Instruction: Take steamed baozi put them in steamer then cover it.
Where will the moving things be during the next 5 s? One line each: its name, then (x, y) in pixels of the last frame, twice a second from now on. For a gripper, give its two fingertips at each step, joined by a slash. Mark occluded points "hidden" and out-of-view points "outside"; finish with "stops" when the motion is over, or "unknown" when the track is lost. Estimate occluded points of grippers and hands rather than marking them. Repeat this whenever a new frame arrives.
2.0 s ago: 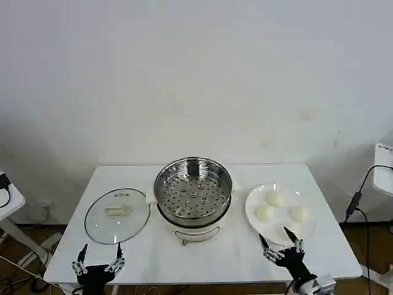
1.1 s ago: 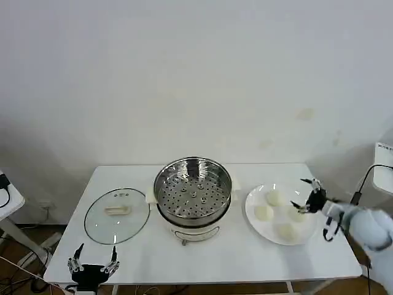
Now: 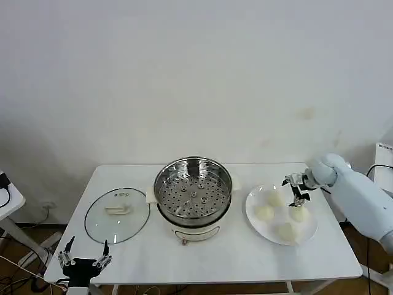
white baozi: (275, 198) (275, 198) (275, 198) (274, 197) (273, 179) (251, 157) (217, 152) (197, 163) (189, 174) stops
robot's left gripper: (79, 233)/(107, 235) (79, 233)/(108, 235) (80, 233)/(108, 236) (82, 233)/(110, 236) (83, 231)/(111, 234) (80, 230)/(108, 233) (74, 232)/(102, 234) (68, 236)/(97, 237) (69, 237)/(97, 238) (69, 236)/(98, 237) (75, 234)/(103, 237)
robot's right gripper: (285, 206)/(280, 189) (280, 208)/(276, 191) (278, 207)/(274, 194) (279, 205)/(276, 193) (276, 184)/(273, 173) (251, 158)/(246, 145) (214, 157)/(206, 145) (198, 174)/(187, 166) (196, 178)/(184, 172) (199, 181)/(182, 174) (206, 168)/(190, 156)

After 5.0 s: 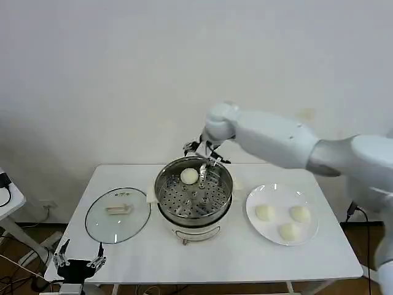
white baozi: (264, 213) (264, 213) (264, 213) (264, 213) (264, 213) (264, 212) (265, 203) (260, 188) (227, 184) (193, 180) (180, 183)
robot's left gripper: (75, 234)/(103, 237) (83, 227)/(110, 232) (79, 226)/(106, 230) (78, 227)/(105, 232) (77, 227)/(104, 232) (77, 227)/(104, 232) (78, 226)/(105, 231) (80, 221)/(107, 227) (78, 219)/(105, 224) (76, 214)/(104, 219) (76, 213)/(104, 217)
robot's right gripper: (206, 168)/(190, 156) (261, 174)/(250, 156) (281, 200)/(273, 181) (271, 216)/(264, 198) (267, 222)/(260, 204) (265, 221)/(261, 208) (267, 215)/(263, 202) (265, 187)/(261, 173) (230, 169)/(226, 154) (191, 188)/(187, 173) (174, 199)/(170, 185)

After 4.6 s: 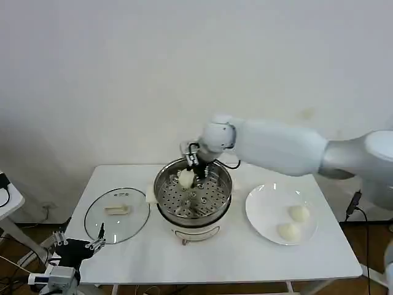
white baozi: (187, 179) (178, 184) (170, 190) stops
robot's left gripper: (75, 214)/(104, 218) (76, 213)/(104, 217) (76, 213)/(105, 218) (77, 213)/(105, 218) (79, 216)/(107, 221) (81, 220)/(108, 225) (80, 223)/(107, 228) stops
robot's right gripper: (186, 191)/(182, 177) (171, 200)/(168, 185) (170, 202)/(165, 184) (175, 197)/(170, 178) (217, 179)/(210, 160) (278, 193)/(270, 174) (296, 221)/(286, 202) (298, 240)/(289, 221) (292, 241)/(284, 222) (287, 239)/(281, 223) (290, 236)/(284, 221)

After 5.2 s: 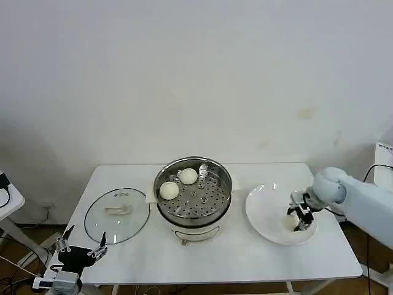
white baozi: (292, 222) (287, 193) (257, 161) (215, 172) (202, 187) (190, 203) (191, 206) stops
robot's left gripper: (79, 222)/(106, 227) (77, 219)/(105, 225) (70, 218)/(98, 223) (63, 218)/(92, 223) (59, 220)/(89, 224) (60, 220)/(89, 224) (62, 220)/(91, 224) (62, 219)/(92, 223) (65, 215)/(94, 220) (71, 211)/(99, 216) (74, 212)/(101, 218)
robot's right gripper: (292, 230)/(287, 215) (286, 200)/(281, 184) (253, 171)/(247, 155) (217, 183)/(207, 169) (197, 203)/(184, 191) (196, 212)/(182, 202) (199, 215)/(182, 204) (201, 210)/(183, 198) (208, 188)/(193, 172) (259, 178)/(249, 160) (296, 200)/(288, 181)

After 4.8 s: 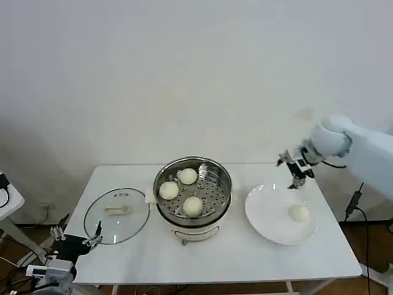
white baozi: (299, 213) (299, 213) (299, 213) (299, 213) (298, 213) (296, 204) (293, 191) (268, 171) (225, 168) (209, 177) (209, 186)
robot's right gripper: (287, 191)/(279, 172) (303, 211)/(296, 193) (301, 219)/(296, 201) (299, 220)/(295, 202) (299, 220)/(295, 204) (299, 219)/(297, 206) (299, 205)/(296, 191) (266, 173)/(262, 159) (221, 178)/(217, 162) (210, 187)/(207, 172) (210, 194)/(207, 180)

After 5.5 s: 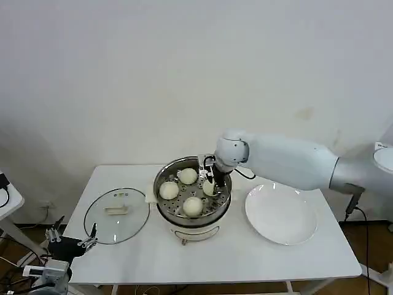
robot's left gripper: (69, 213)/(96, 219) (68, 212)/(96, 217) (66, 209)/(94, 214) (66, 204)/(94, 208) (72, 212)/(95, 221) (88, 213)/(98, 227) (104, 210)/(110, 224) (111, 201)/(116, 214) (114, 196)/(119, 210) (116, 193)/(120, 206) (118, 195)/(118, 195)
robot's right gripper: (212, 195)/(208, 181) (211, 193)/(206, 175) (210, 181)/(208, 161) (208, 166)/(213, 145) (239, 166)/(256, 151) (290, 191)/(313, 183) (305, 207)/(329, 202) (308, 215)/(332, 211) (310, 216)/(335, 213) (309, 221)/(334, 218) (309, 222)/(334, 219)

